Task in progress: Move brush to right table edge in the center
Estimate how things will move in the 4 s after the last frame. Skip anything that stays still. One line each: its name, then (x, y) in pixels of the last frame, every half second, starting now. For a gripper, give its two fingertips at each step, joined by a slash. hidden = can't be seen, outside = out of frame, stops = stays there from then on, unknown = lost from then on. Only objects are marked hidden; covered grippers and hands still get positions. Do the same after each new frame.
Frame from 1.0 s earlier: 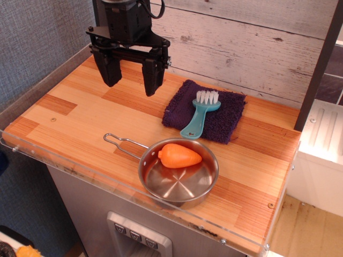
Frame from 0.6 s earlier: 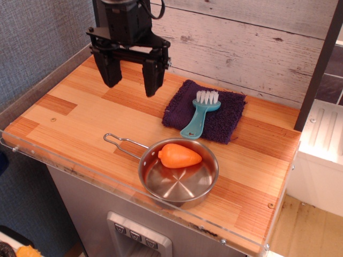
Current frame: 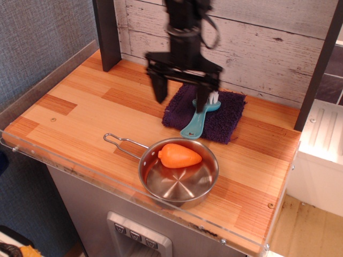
teal brush with white bristles: (200, 114) (200, 114) (199, 113) (210, 114) (256, 117) (261, 140) (260, 152) stops
black robot gripper: (161, 103)/(199, 112) (174, 116)/(210, 126) (186, 123)/(206, 127) (198, 123)/(216, 128) (243, 127)/(264, 135) (247, 149)/(270, 157) (235, 153)/(270, 168) (210, 110)/(251, 126) (175, 97)/(213, 111)

